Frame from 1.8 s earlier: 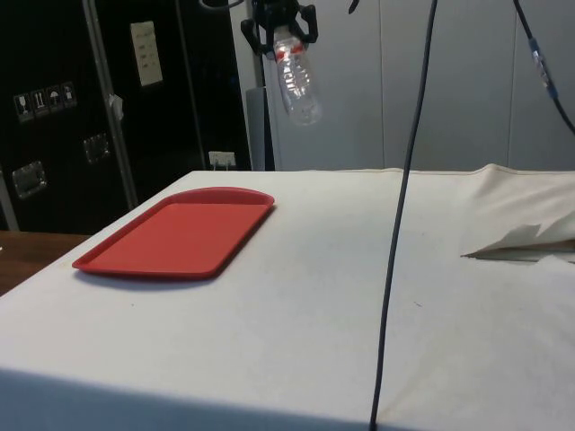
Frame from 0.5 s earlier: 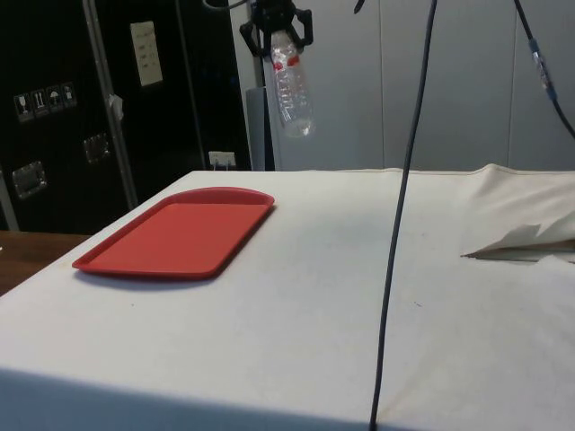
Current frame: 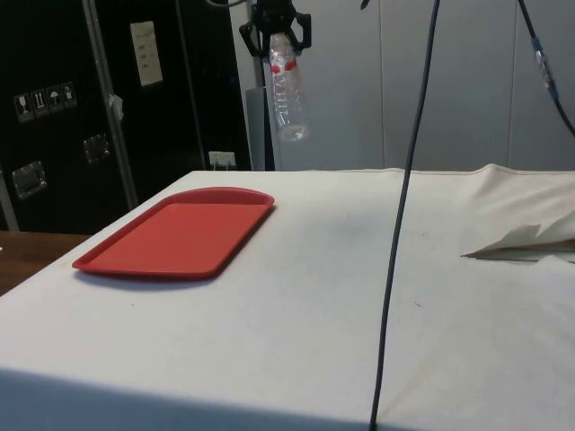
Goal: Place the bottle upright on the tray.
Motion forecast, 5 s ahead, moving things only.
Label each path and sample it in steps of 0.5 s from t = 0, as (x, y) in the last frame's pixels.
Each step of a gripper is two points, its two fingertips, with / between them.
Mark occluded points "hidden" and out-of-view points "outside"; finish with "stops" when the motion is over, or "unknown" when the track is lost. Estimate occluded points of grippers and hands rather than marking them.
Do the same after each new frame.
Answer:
clear plastic bottle: (287, 86) (285, 87) (284, 87) (283, 88) (282, 90) (278, 92) (270, 96) (259, 98) (247, 101) (236, 103) (226, 106)
black two-finger gripper: (267, 62)/(296, 57) (267, 62)/(296, 57) (266, 62)/(295, 57) (266, 63)/(294, 57) (265, 65)/(293, 59) (261, 67)/(289, 62) (252, 70)/(280, 64) (240, 73)/(268, 67) (228, 76)/(256, 69) (216, 78)/(244, 72) (207, 82)/(234, 75)

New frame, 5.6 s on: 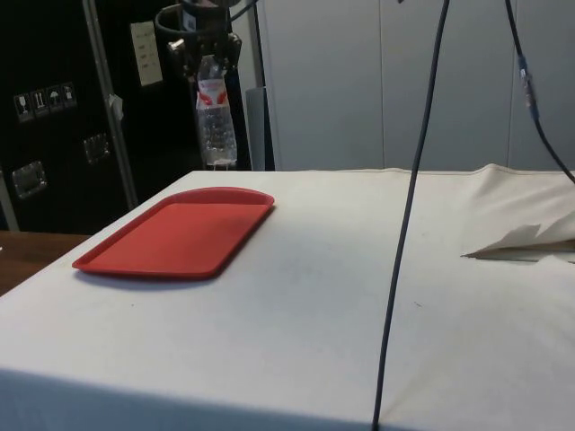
clear plastic bottle: (215, 110) (210, 115) (199, 122) (188, 129) (178, 135) (173, 140) (169, 146) (164, 155) (164, 162) (165, 170) (165, 177)
black two-finger gripper: (195, 85)/(223, 78) (190, 92)/(218, 84) (181, 101)/(208, 91) (169, 109)/(198, 99) (160, 115)/(188, 105) (155, 120)/(183, 109) (150, 127)/(179, 117) (146, 135)/(175, 125) (146, 143)/(175, 133) (147, 151)/(175, 140) (147, 159)/(176, 147)

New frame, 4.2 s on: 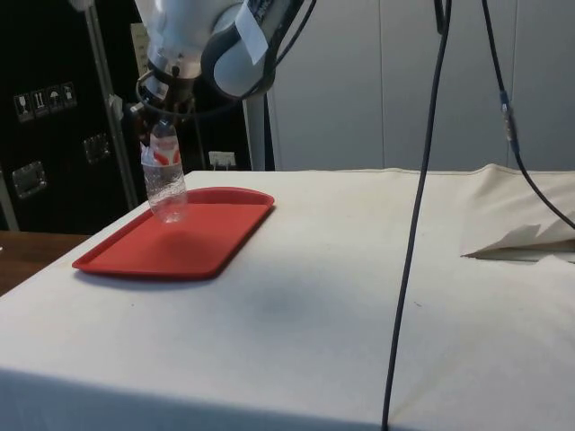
clear plastic bottle: (164, 165) (165, 172) (165, 180) stops
black two-finger gripper: (146, 146)/(175, 136) (147, 154)/(176, 143) (147, 162)/(176, 150) (147, 162)/(176, 150) (148, 163)/(177, 152) (148, 163)/(177, 152) (146, 163)/(175, 151) (145, 163)/(174, 151) stops

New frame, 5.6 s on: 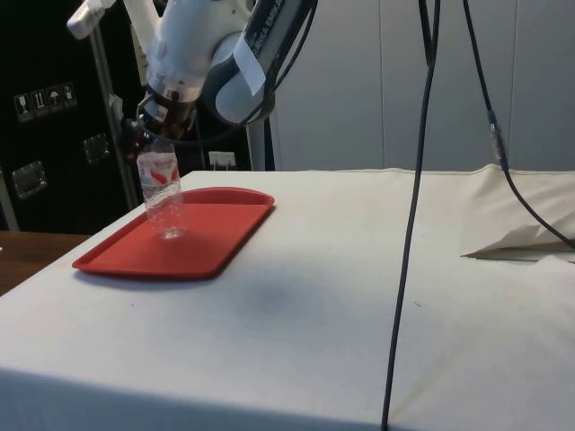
black two-finger gripper: (129, 163)/(183, 148) (129, 162)/(183, 147) (127, 157)/(180, 142) (132, 152)/(183, 140) (135, 139)/(182, 133) (134, 115)/(178, 111) (128, 93)/(174, 88) (125, 77)/(172, 73) (128, 68)/(176, 67) (136, 69)/(185, 68) (142, 72)/(190, 69)

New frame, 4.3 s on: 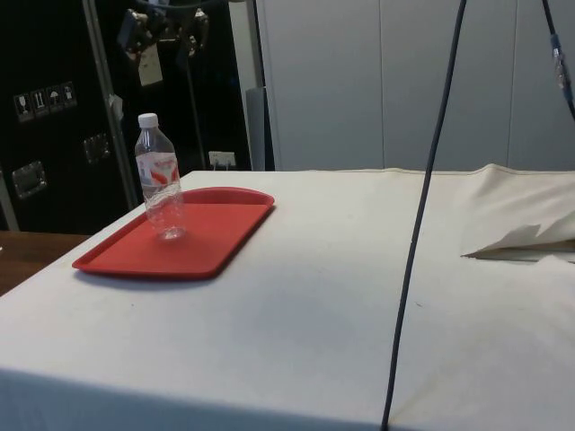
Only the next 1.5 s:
black two-finger gripper: (134, 68)/(182, 68) (140, 71)/(188, 69) (145, 74)/(194, 69) (151, 76)/(199, 69)

